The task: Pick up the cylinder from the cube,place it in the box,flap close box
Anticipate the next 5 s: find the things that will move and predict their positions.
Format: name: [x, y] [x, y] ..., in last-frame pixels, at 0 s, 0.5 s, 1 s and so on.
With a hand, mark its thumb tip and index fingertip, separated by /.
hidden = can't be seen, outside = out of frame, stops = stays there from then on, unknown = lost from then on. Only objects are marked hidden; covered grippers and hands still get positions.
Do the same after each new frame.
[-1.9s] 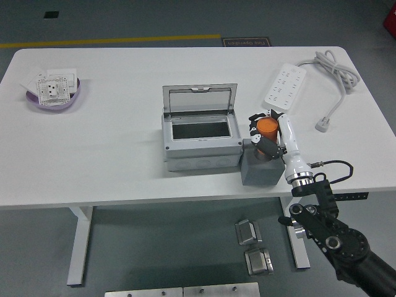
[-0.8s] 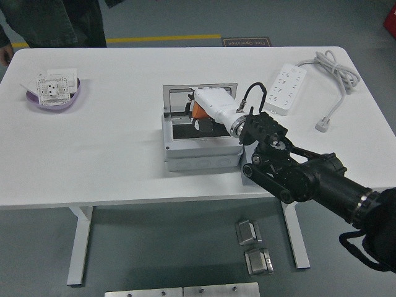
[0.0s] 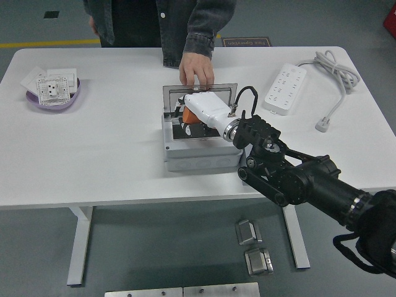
orange cylinder: [199, 118] [205, 132] stops
transparent hinged box lid: [199, 99] [200, 100] [200, 102] [200, 105] [200, 110] [200, 117] [200, 121] [201, 126] stops
black and white robot hand: [181, 119]/[175, 114] [170, 137]/[169, 99] [178, 99]/[183, 60] [183, 86]/[190, 51] [184, 120]/[182, 91] [191, 135]/[181, 107] [190, 134]/[186, 110] [193, 144]/[192, 123] [211, 136]/[206, 113] [252, 119]/[251, 102] [310, 101]/[322, 88]
human hand on the right: [184, 84]/[191, 90] [193, 88]/[197, 93] [192, 86]/[196, 102] [190, 86]/[195, 106] [189, 89]/[194, 102] [187, 87]/[194, 99] [183, 84]/[193, 103] [142, 84]/[157, 94] outside outside outside
human hand on the left: [96, 30]/[98, 35] [120, 17]/[121, 22] [118, 22]/[121, 27] [116, 25]/[120, 29] [113, 21]/[116, 25] [100, 3]/[102, 7] outside [7, 14]/[2, 22] outside outside outside

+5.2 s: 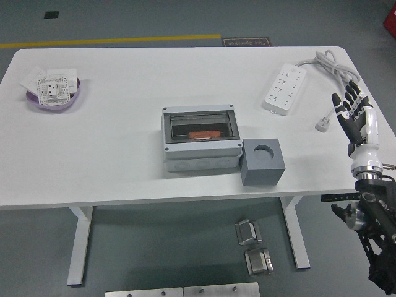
black and white robot hand: [334, 95]/[350, 82] [335, 93]/[356, 77] [333, 93]/[355, 76] [333, 96]/[355, 77] [339, 99]/[358, 78] [334, 101]/[355, 79] [324, 103]/[353, 80] [327, 101]/[356, 78] [330, 98]/[358, 77] [339, 97]/[359, 80] [339, 95]/[360, 79]

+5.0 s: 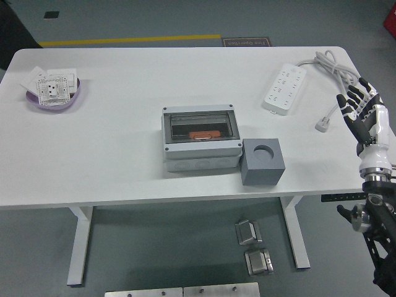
orange cylinder: [205, 135] [205, 135] [205, 135] [205, 135] [205, 135] [205, 135] [222, 136] [259, 140] [268, 145] stops
transparent hinged box lid: [201, 126] [201, 126] [201, 125] [201, 120] [200, 107] [199, 101] stops
black and white robot hand: [339, 95]/[360, 79] [335, 95]/[356, 78] [334, 96]/[354, 80] [337, 97]/[356, 81] [339, 97]/[357, 82] [341, 95]/[359, 81] [340, 97]/[357, 83] [333, 101]/[349, 88] [319, 105]/[334, 90] [282, 117]/[297, 100] [258, 129]/[274, 110]
human hand on the right: outside [166, 20]/[174, 29] [198, 99]/[205, 124] [203, 104]/[204, 136] [203, 101]/[211, 113] [212, 111]/[198, 121] [234, 130]/[204, 140] [256, 127]/[267, 132] [247, 108]/[259, 106] [173, 35]/[180, 33] outside
human hand on the left: outside [42, 42]/[36, 47] [105, 29]/[110, 33] [146, 10]/[147, 14] [147, 16]/[149, 21] [149, 14]/[151, 19] [152, 9]/[154, 14] [145, 10]/[146, 15] [124, 9]/[123, 14] outside outside

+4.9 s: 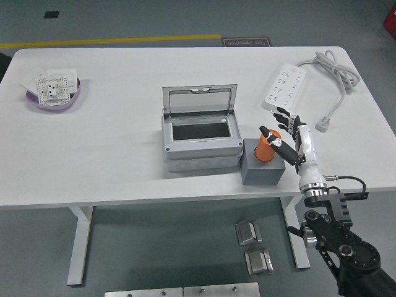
black and white robot hand: [261, 127]/[278, 108] [247, 136]/[263, 115] [246, 140]/[262, 120] [249, 142]/[261, 121] [256, 141]/[259, 124] [255, 141]/[259, 124] [254, 140]/[257, 123] [254, 140]/[257, 124] [254, 140]/[256, 124] [247, 142]/[258, 120] [245, 141]/[259, 119]

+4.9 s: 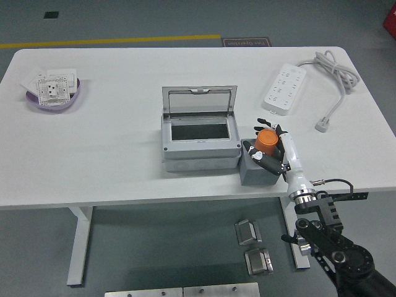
black and white robot hand: [244, 142]/[258, 119] [248, 140]/[261, 118] [250, 137]/[264, 116] [249, 137]/[262, 116] [248, 137]/[262, 116] [248, 137]/[262, 116] [249, 137]/[262, 116] [250, 135]/[263, 114] [253, 129]/[268, 108] [264, 116]/[279, 95] [285, 97]/[293, 81]

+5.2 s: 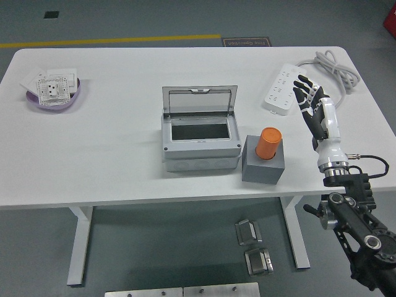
black and white robot hand: [295, 89]/[299, 76] [304, 84]/[308, 69] [311, 79]/[315, 65] [316, 78]/[320, 63] [317, 78]/[322, 63] [319, 79]/[325, 64] [315, 80]/[324, 65] [313, 81]/[323, 64] [314, 81]/[326, 65] [313, 85]/[326, 69] [314, 88]/[326, 72]

